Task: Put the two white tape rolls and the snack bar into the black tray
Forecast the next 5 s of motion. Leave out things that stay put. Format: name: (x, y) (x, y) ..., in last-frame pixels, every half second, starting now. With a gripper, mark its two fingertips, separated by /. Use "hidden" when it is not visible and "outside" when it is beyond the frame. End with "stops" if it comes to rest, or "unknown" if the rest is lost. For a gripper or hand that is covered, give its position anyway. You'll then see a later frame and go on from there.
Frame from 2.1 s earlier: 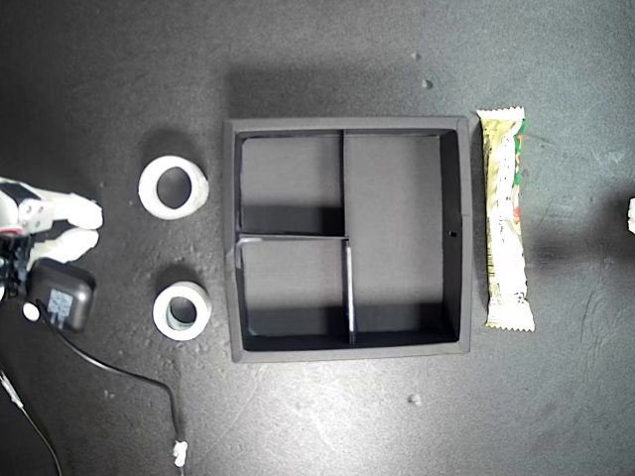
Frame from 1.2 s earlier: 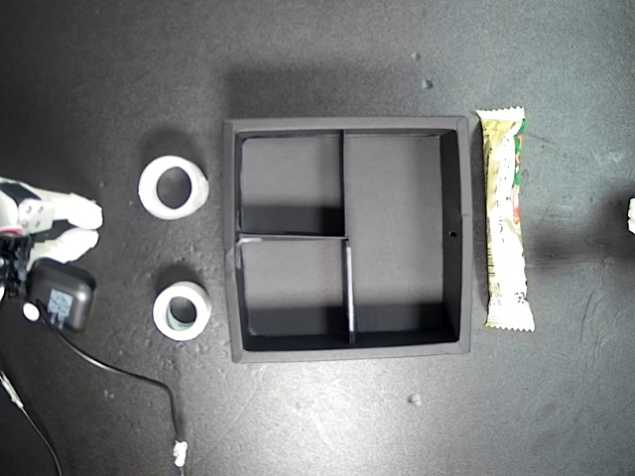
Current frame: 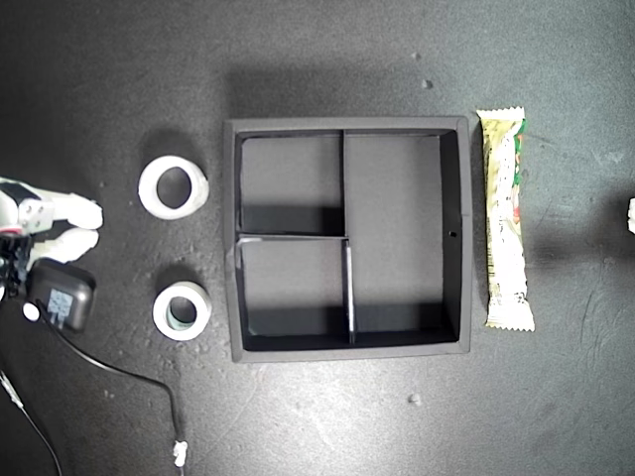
wide white tape roll: (173, 187) (173, 187) (173, 187) (170, 188) (166, 190) (174, 187) (232, 171) (283, 177) (300, 165) stops
robot's left gripper: (88, 235)/(88, 233) (89, 234)/(89, 232) (157, 260)/(163, 251) (153, 227)/(164, 206) (159, 219)/(171, 199) (158, 202)/(159, 200) (233, 202)/(235, 199) (273, 204)/(275, 202) (271, 218)/(290, 196) (212, 225)/(228, 195) (191, 338)/(204, 317)
robot's right gripper: (632, 224)/(632, 224) (632, 224)/(632, 224) (594, 188)/(594, 187) (589, 203)/(589, 203) (592, 223)/(592, 223) (605, 174)/(605, 173) outside (567, 220)/(553, 208) (562, 225)/(547, 215) (534, 216)/(506, 199) (521, 218)/(489, 202)

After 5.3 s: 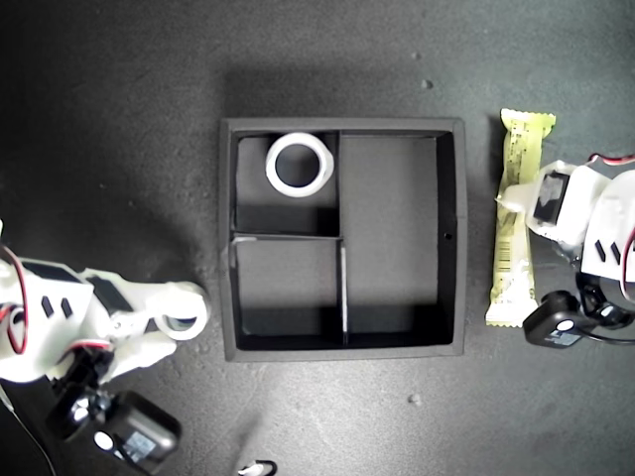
wide white tape roll: (300, 165) (300, 165) (300, 165) (300, 165) (300, 165) (310, 173) stops
small white tape roll: (183, 310) (183, 310) (183, 310) (181, 308) (178, 303) (251, 322) (309, 313) (342, 314) stops
yellow wrapped snack bar: (518, 218) (561, 197) (562, 194) (537, 215) (514, 245) (419, 228) (423, 218) (425, 209) (422, 214) stops
black divided tray: (342, 239) (342, 239) (342, 239) (342, 239) (342, 239) (362, 237) stops
robot's left gripper: (181, 339)/(194, 318) (177, 347)/(190, 326) (167, 357)/(179, 340) (172, 340)/(183, 322) (180, 327)/(182, 323) (242, 341)/(244, 338) (299, 333)/(302, 331) (302, 361)/(320, 344) (182, 292)/(183, 291) (126, 247)/(126, 247) (122, 246)/(122, 245)
robot's right gripper: (514, 208)/(507, 204) (556, 204)/(554, 203) (560, 172)/(561, 169) (550, 206)/(549, 204) (501, 231)/(499, 231) (407, 219)/(406, 219) (409, 206)/(408, 206) (412, 196)/(410, 196) (441, 210)/(405, 200) (526, 215)/(526, 215) (606, 206)/(607, 205)

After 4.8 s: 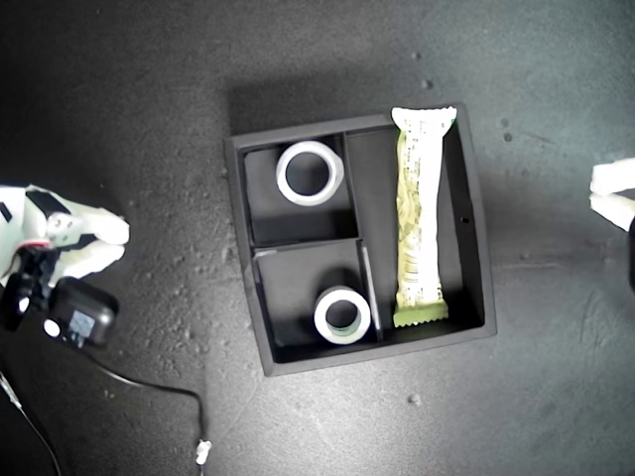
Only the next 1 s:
robot's left gripper: (125, 245)/(125, 245) (119, 246)/(119, 245) (92, 243)/(92, 242)
robot's right gripper: (585, 201)/(585, 200) (604, 212)/(604, 211) (632, 227)/(632, 226)

